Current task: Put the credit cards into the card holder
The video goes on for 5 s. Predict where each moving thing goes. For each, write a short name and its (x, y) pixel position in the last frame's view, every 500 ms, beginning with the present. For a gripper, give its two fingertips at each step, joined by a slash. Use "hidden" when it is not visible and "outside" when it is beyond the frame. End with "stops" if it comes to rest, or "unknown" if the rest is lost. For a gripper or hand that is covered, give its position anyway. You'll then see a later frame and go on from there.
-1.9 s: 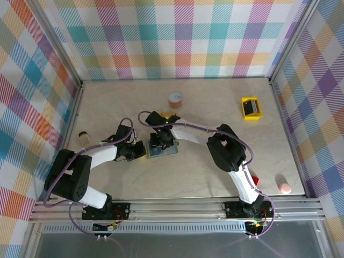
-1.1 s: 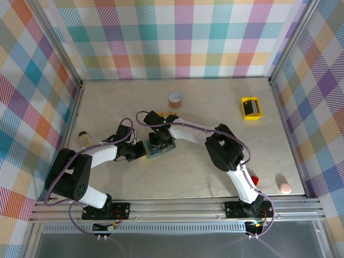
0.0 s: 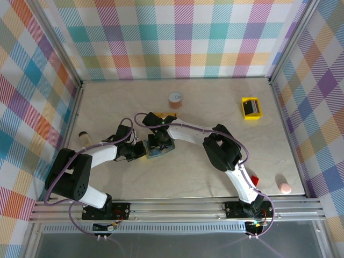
robot's left gripper: (145, 153)/(145, 153) (144, 150)/(145, 150) (146, 150)/(147, 150) (146, 149)/(147, 148) stops
robot's right gripper: (154, 148)/(160, 147) (155, 147)/(164, 145) (160, 146)/(170, 144) (166, 146)/(177, 145) (166, 146)/(175, 145) (164, 147)/(173, 145) (163, 146)/(172, 145) (163, 146)/(172, 144) (162, 146)/(170, 144) (162, 145)/(170, 144) (162, 143)/(169, 142)

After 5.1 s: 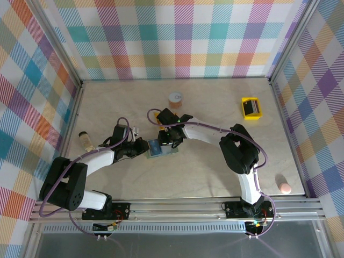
black credit card: (248, 108) (248, 108) (248, 108) (248, 108) (248, 108) (248, 108) hidden (248, 108) (248, 108) (245, 110) (229, 115)
yellow bin of cards: (252, 109) (252, 109) (252, 109) (252, 109) (252, 109) (252, 109) hidden (252, 109) (251, 109) (248, 111) (232, 116)
robot's left gripper: (148, 147)/(149, 147) (148, 147)/(149, 147) (147, 146)/(148, 146) (144, 146)/(145, 146) (141, 148)/(141, 148) (142, 147)/(143, 147) (148, 139)/(155, 135) (152, 135)/(158, 131) stops
robot's right gripper: (163, 143)/(170, 142) (161, 143)/(168, 142) (155, 143)/(162, 142) (153, 142)/(160, 141) (153, 143)/(161, 143) (171, 134)/(180, 134) (240, 112)/(249, 116) (244, 107)/(251, 109) (242, 107)/(247, 107) (243, 109)/(243, 109) (220, 115)/(221, 115)

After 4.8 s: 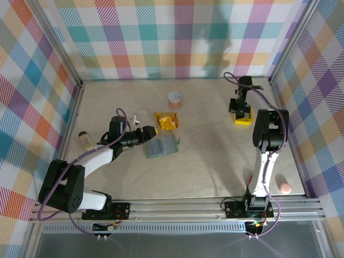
black credit card: (240, 113) (211, 119) (210, 119) (210, 119) (212, 118) (214, 118) (216, 117) (217, 117) (218, 116) (220, 115) (223, 115)
yellow bin of cards: (244, 114) (215, 119) (214, 119) (214, 119) (215, 118) (217, 118) (220, 117) (220, 117) (221, 117) (224, 116) (226, 115)
robot's right gripper: (235, 113)/(235, 113) (206, 119)/(208, 119) (212, 110)/(222, 110) (213, 116)/(221, 115) (214, 117)/(219, 116) (217, 113)/(217, 113) (217, 111)/(217, 111) (218, 112)/(228, 109) (219, 115)/(228, 113) (223, 114)/(228, 113) (226, 111)/(231, 110)

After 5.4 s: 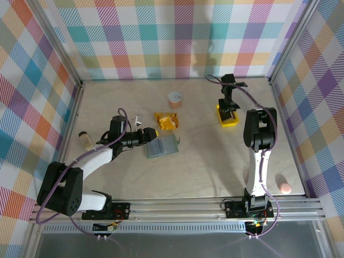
black credit card: (225, 114) (224, 113) (224, 109) (225, 106) (212, 101) (191, 108) (182, 110) (181, 110) (181, 110) (182, 117) (176, 132)
robot's left gripper: (153, 136)/(158, 134) (154, 136)/(159, 134) (154, 137)/(160, 135) (155, 134)/(161, 132) (162, 119)/(166, 114) (171, 114)/(172, 111) (175, 117)/(176, 115) (177, 115)/(177, 115) (177, 115)/(177, 115) (154, 118)/(157, 111) (145, 141)/(153, 134)
robot's right gripper: (229, 111)/(231, 110) (230, 110)/(230, 110) (227, 107)/(227, 107) (229, 105)/(229, 105) (219, 99)/(219, 99) (198, 105)/(198, 105) (189, 107)/(189, 107) (185, 108)/(188, 111) (187, 116)/(188, 117) (189, 120)/(189, 120) (182, 138)/(182, 138)

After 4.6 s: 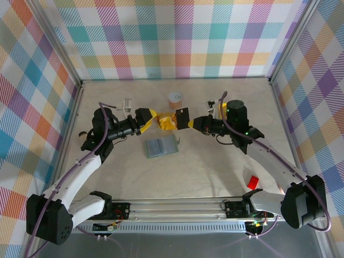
black credit card: (183, 119) (175, 135) (168, 145) (166, 145) (164, 143) (163, 143) stops
robot's left gripper: (151, 121)/(156, 114) (145, 144)/(153, 137) (145, 148)/(153, 142) stops
robot's right gripper: (189, 124)/(189, 124) (181, 141)/(181, 141) (174, 149)/(174, 149) (172, 148)/(172, 148) (170, 146)/(170, 146) (169, 147)/(169, 147) stops

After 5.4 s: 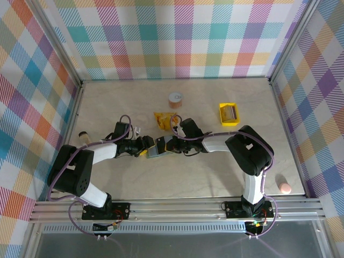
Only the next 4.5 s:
robot's right gripper: (166, 150)/(166, 150) (167, 149)/(167, 149) (168, 148)/(168, 148) (169, 148)/(169, 148) (166, 150)/(166, 150) (163, 151)/(163, 151) (161, 151)/(161, 151) (160, 151)/(163, 151) (161, 145)/(164, 145) (160, 147)/(163, 147)

